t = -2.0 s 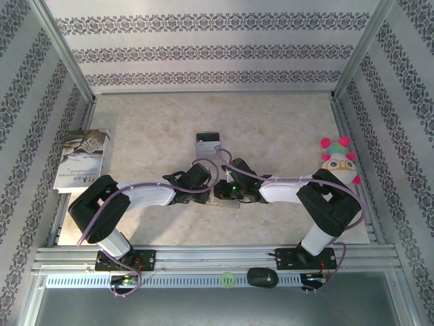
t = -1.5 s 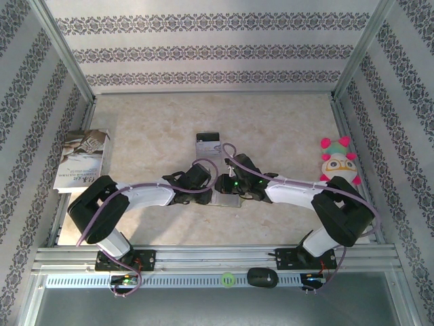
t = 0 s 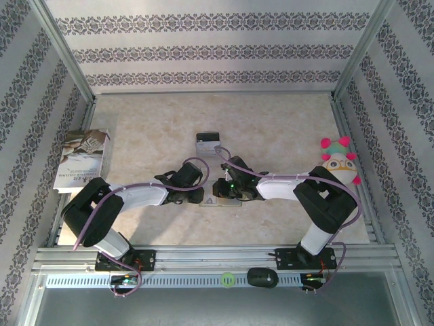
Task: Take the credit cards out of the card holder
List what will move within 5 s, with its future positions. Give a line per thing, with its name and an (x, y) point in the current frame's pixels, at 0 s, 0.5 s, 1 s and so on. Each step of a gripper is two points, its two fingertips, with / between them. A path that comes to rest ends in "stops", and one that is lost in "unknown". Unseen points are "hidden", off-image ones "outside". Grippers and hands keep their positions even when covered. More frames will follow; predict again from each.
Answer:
robot's left gripper: (193, 195)/(200, 196) (193, 195)/(200, 196) (193, 195)/(200, 196) (190, 194)/(202, 197) (198, 194)/(208, 195) stops
robot's right gripper: (213, 192)/(216, 192) (215, 191)/(215, 191) (222, 192)/(223, 192) (214, 184)/(219, 183) (220, 188)/(225, 187) (219, 188)/(223, 188) (219, 187)/(222, 188) (218, 192)/(220, 193) stops

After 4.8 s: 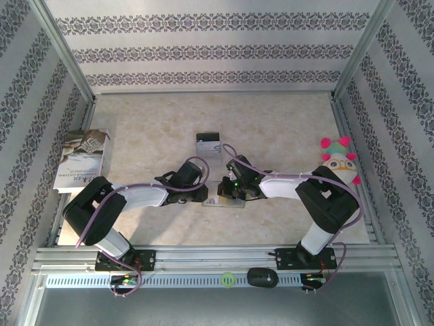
white patterned credit card: (214, 193) (218, 194) (220, 194) (223, 194) (224, 194) (224, 194) (224, 194) (224, 194) (224, 194) (224, 187) (222, 170)
robot's left gripper: (203, 194)/(206, 194) (200, 196)/(207, 196) (199, 192)/(207, 193) (212, 188)/(216, 189) (210, 195)/(213, 196) (212, 196)/(214, 196) (207, 194)/(212, 195) (216, 196)/(218, 197) (215, 198)/(217, 198) (215, 198)/(217, 198) (203, 186)/(214, 188)
robot's right gripper: (218, 193)/(218, 193) (228, 193)/(228, 193) (230, 193)/(234, 193) (228, 189)/(234, 189) (228, 191)/(233, 191) (225, 193)/(231, 194) (227, 192)/(233, 193) (229, 190)/(235, 190) (227, 192)/(233, 193) (225, 193)/(226, 193) (234, 183)/(234, 183)

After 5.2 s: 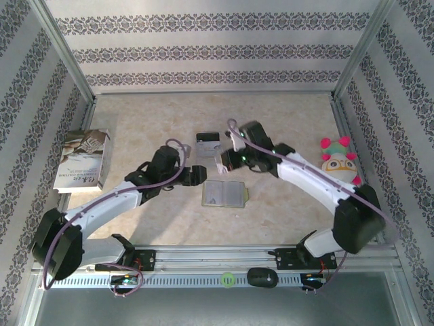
white patterned credit card: (222, 164) (207, 142) (208, 145) stops
robot's left gripper: (191, 172)/(206, 173) (169, 179)/(189, 176) (166, 181)/(187, 178) (164, 181)/(186, 178) (164, 182)/(186, 178) (164, 180)/(185, 177) (158, 181)/(179, 177) (157, 187)/(177, 182) (159, 188)/(177, 183) (173, 189)/(186, 187) (198, 192)/(204, 191)
robot's right gripper: (222, 160)/(223, 160) (209, 142)/(209, 142) (209, 140)/(209, 140) (210, 142)/(210, 142) (210, 145)/(211, 145) (202, 144)/(203, 138) (197, 147)/(204, 141) (202, 197)/(209, 191) (206, 200)/(209, 196) (208, 195)/(208, 195) (212, 195)/(213, 195)

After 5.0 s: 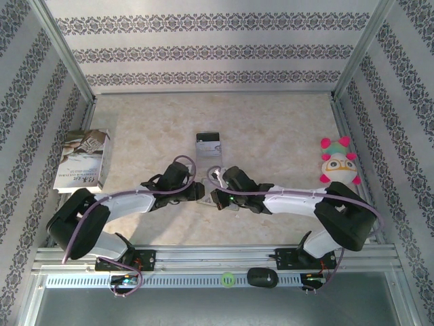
green card holder: (220, 194) (221, 195) (226, 196) (230, 196) (229, 196) stops
white patterned credit card: (210, 192) (211, 194) (216, 196) (223, 196) (224, 196) (220, 196) (216, 196) stops
robot's left gripper: (198, 192)/(204, 191) (202, 193)/(206, 193) (204, 195)/(210, 195) (225, 191)/(230, 193) (227, 195)/(234, 197) (214, 201)/(226, 204) (208, 199)/(220, 200) (200, 202)/(210, 202) (196, 198)/(206, 198) stops
robot's right gripper: (212, 195)/(212, 195) (220, 196)/(222, 195) (238, 190)/(245, 190) (243, 188)/(250, 188) (247, 186)/(255, 186) (237, 187)/(245, 187) (226, 191)/(231, 190) (230, 203)/(233, 202) (224, 192)/(229, 191) (221, 195)/(224, 194) (221, 191)/(224, 191)

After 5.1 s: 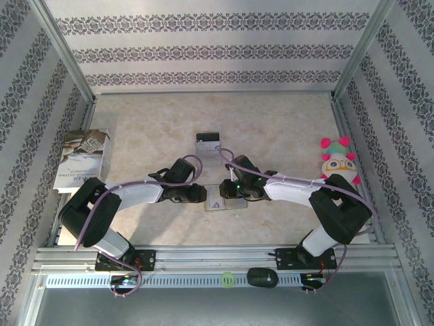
white patterned credit card: (216, 197) (216, 197) (216, 197) (216, 197) (216, 197) (216, 197) (217, 197) (224, 196) (227, 195) stops
robot's left gripper: (197, 197)/(205, 197) (205, 192)/(209, 193) (204, 197)/(207, 198) (204, 197)/(207, 198) (204, 197)/(206, 198) (205, 198)/(206, 198) (205, 198)/(206, 198) (204, 197)/(206, 198) (204, 197)/(208, 197) (204, 197)/(207, 197) (196, 193)/(204, 193)
robot's right gripper: (221, 192)/(225, 192) (222, 191)/(226, 191) (222, 191)/(225, 191) (222, 195)/(225, 195) (222, 195)/(225, 195) (220, 195)/(223, 195) (220, 196)/(220, 196) (229, 194)/(229, 194) (231, 191)/(231, 191) stops

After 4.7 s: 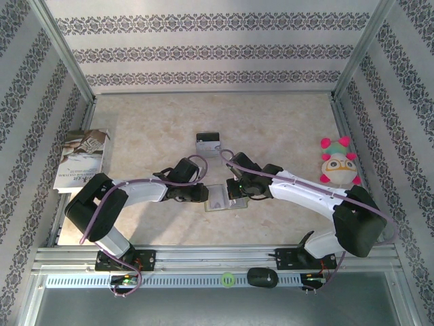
white patterned credit card: (231, 194) (229, 194) (224, 196) (221, 190) (213, 158) (208, 144) (209, 143) (208, 146) stops
robot's left gripper: (203, 196)/(207, 197) (194, 187)/(203, 187) (191, 192)/(200, 192) (191, 192)/(200, 192) (185, 187)/(196, 186) (179, 187)/(190, 186) (176, 185)/(188, 183) (175, 186)/(187, 184) (175, 187)/(187, 185) (174, 186)/(186, 184) (167, 186)/(186, 181)
robot's right gripper: (232, 190)/(233, 190) (231, 190)/(231, 190) (223, 193)/(225, 192) (224, 193)/(224, 193) (212, 158)/(213, 158) (211, 137)/(211, 137) (209, 140)/(209, 139) (209, 144)/(209, 143) (207, 147)/(207, 147) (199, 139)/(201, 133) (203, 177)/(209, 171)

